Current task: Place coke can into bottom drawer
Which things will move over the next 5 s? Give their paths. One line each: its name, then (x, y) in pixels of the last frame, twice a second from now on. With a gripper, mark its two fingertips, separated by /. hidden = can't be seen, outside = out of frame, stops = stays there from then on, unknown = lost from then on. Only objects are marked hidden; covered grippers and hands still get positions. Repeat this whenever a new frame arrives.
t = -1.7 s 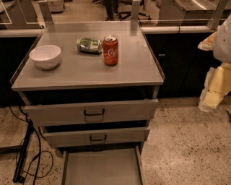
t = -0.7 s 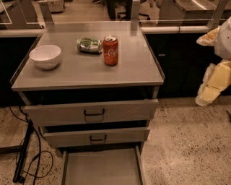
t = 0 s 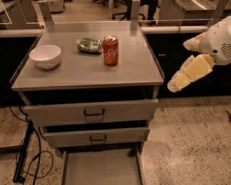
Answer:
robot gripper: (171, 88)/(184, 44) (169, 87)/(184, 43) (156, 86)/(175, 44) (135, 82)/(161, 43) (114, 72)/(146, 37) (111, 72)/(141, 37) (106, 72)/(135, 38) (102, 71)/(131, 38) (98, 66)/(127, 37) (97, 63)/(125, 35) (99, 59)/(119, 38)

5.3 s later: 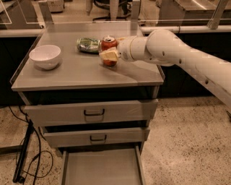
red coke can: (109, 51) (107, 51) (107, 51) (108, 48) (112, 40) (121, 39) (127, 41) (121, 61) (117, 86) (116, 107) (114, 121)
robot gripper: (100, 55)/(112, 41) (102, 52)/(108, 43) (101, 52)/(107, 43) (102, 49)/(108, 40) (106, 42)/(113, 31) (115, 40)/(122, 29) (122, 43)/(129, 31) (115, 63)/(123, 49) (110, 90)/(119, 75) (110, 112)/(119, 96) (109, 126)/(116, 111)

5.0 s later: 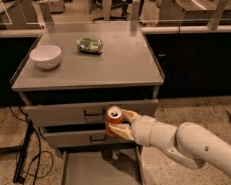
red coke can: (114, 121) (111, 124) (106, 138) (105, 152) (106, 161) (108, 157) (109, 156) (109, 154) (110, 153) (110, 155) (109, 161)
robot gripper: (109, 126)/(116, 111) (106, 128)/(113, 113) (102, 143)/(108, 128) (100, 158)/(106, 142) (101, 168)/(107, 152) (104, 163)/(109, 148) (105, 162)/(110, 146) (105, 160)/(110, 144) (107, 160)/(111, 144) (107, 161)/(111, 146) (107, 167)/(110, 152)

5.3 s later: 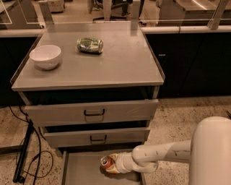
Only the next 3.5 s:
red coke can: (109, 165) (108, 166) (107, 169) (108, 171) (109, 174) (108, 175) stops
robot gripper: (106, 171)/(109, 156) (105, 171)/(108, 157) (104, 174)/(108, 160) (105, 177)/(109, 163) (105, 180)/(109, 166) (105, 180)/(109, 167) stops

